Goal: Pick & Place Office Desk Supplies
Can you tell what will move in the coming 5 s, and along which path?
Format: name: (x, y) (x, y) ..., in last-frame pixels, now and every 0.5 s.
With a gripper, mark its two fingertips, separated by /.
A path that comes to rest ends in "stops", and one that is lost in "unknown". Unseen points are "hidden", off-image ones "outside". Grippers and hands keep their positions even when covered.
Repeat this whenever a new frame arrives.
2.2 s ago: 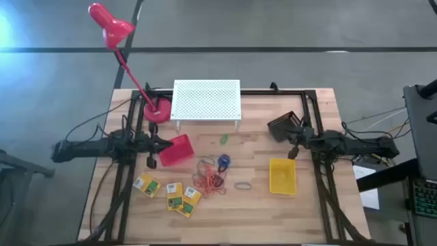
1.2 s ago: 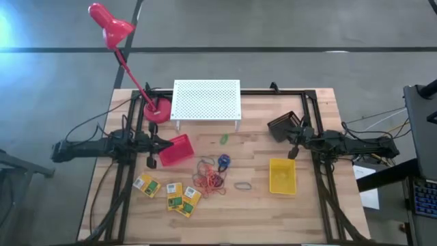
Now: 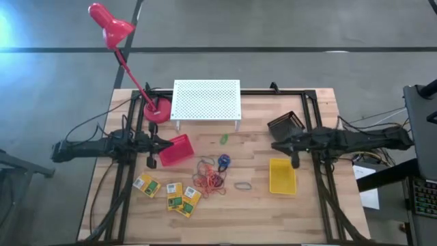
yellow plastic basket: (283, 176) (283, 176) (283, 176) (257, 169) (229, 120) (222, 89) stops
robot's right gripper: (271, 148)/(271, 145) (275, 158)/(276, 150) (276, 162)/(275, 156) (261, 162)/(261, 161) (229, 91)/(229, 91) (235, 82)/(235, 82) (238, 83)/(240, 83) (240, 83)/(245, 80) (223, 103)/(225, 96) (222, 103)/(223, 98) (227, 99)/(227, 98)

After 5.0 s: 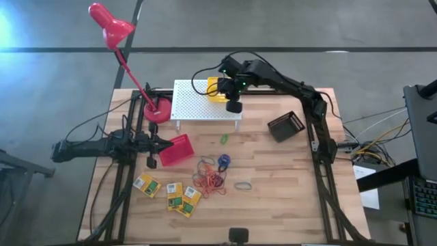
black plastic basket: (286, 126) (286, 126) (286, 126) (286, 126) (286, 126) (286, 128) (279, 133) (252, 132) (233, 125) (229, 116) (226, 110)
robot's right gripper: (227, 99)/(227, 98) (228, 98)/(229, 96) (233, 100)/(233, 94) (265, 127)/(266, 121) (285, 143)/(284, 135) (293, 139)/(291, 132) (284, 142)/(284, 142) (248, 147)/(248, 146) (226, 132)/(226, 132) (225, 121)/(225, 121) (225, 120)/(225, 119)

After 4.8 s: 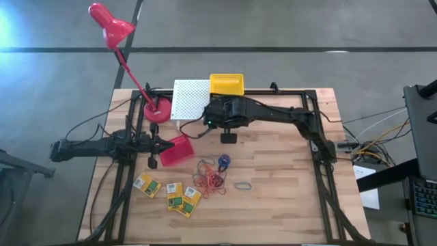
red plastic basket: (175, 150) (175, 150) (175, 150) (175, 150) (175, 150) (175, 150) (175, 150) (176, 151) (178, 152) (181, 154) (193, 163)
robot's left gripper: (174, 144)/(174, 145) (174, 144)/(174, 145) (174, 144)/(174, 145) (174, 144)/(174, 145) (174, 144)/(174, 145) (175, 147)/(175, 148) (167, 142)/(167, 143) (161, 138)/(165, 143) (164, 139)/(168, 145) (170, 150)/(170, 151) (182, 157)/(182, 157)
robot's right gripper: (226, 120)/(226, 119) (224, 118)/(224, 116) (223, 118)/(223, 113) (224, 136)/(224, 131) (233, 162)/(233, 159) (238, 164)/(238, 161) stops

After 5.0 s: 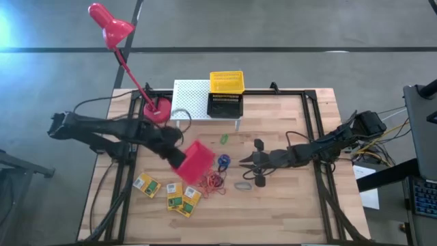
red plastic basket: (193, 163) (186, 106) (190, 96) stops
black hair tie: (223, 167) (223, 167) (223, 167) (223, 167) (223, 167) (223, 167) (223, 167) (224, 166) (233, 164) (244, 163) (245, 163)
robot's left gripper: (182, 157)/(182, 157) (171, 102)/(171, 102) (179, 101)/(179, 101) (177, 99)/(181, 99) (174, 97)/(178, 98) (182, 126)/(186, 131) (196, 164)/(198, 169) stops
robot's right gripper: (239, 165)/(239, 163) (239, 165)/(239, 163) (238, 165)/(238, 163) (238, 165)/(238, 162) (238, 164)/(238, 162) (232, 171)/(232, 165) (221, 167)/(221, 162) (224, 164)/(224, 163) (231, 155)/(231, 153) (243, 159)/(244, 157) (245, 160)/(246, 155)

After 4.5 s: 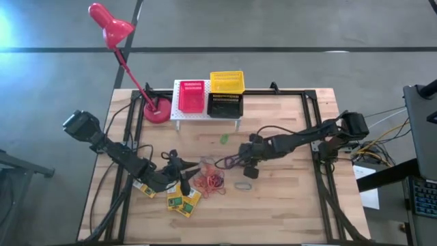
blue hair tie: hidden hidden hidden hidden (243, 158) (236, 150) (223, 136) hidden (222, 85) stops
robot's right gripper: (243, 159)/(244, 157) (245, 160)/(246, 155) (244, 161)/(244, 161) (243, 155)/(244, 153) (245, 157)/(246, 154) (240, 153)/(241, 152) (218, 113)/(218, 112) (231, 79)/(232, 79) (225, 84)/(227, 80) (236, 115)/(238, 107) (252, 172)/(251, 166)

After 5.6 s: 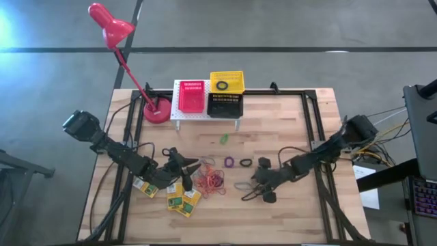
teal rubber band: (243, 186) (243, 186) (243, 185) (240, 168) (232, 130) (225, 108) (225, 111) stops
robot's left gripper: (199, 160)/(201, 165) (199, 160)/(201, 165) (199, 160)/(201, 165) (199, 159)/(201, 164) (198, 159)/(201, 164) (198, 159)/(201, 164) (198, 159)/(201, 164) (198, 159)/(201, 164) (201, 166)/(203, 171) (179, 193)/(180, 199) (178, 212)/(179, 218)
robot's right gripper: (252, 189)/(251, 180) (248, 190)/(247, 184) (250, 187)/(250, 187) (243, 162)/(243, 162) (235, 118)/(235, 117) (229, 110)/(229, 109) (226, 111)/(227, 106) (243, 114)/(244, 108) (247, 159)/(247, 153) (244, 169)/(244, 164) (237, 165)/(236, 162)

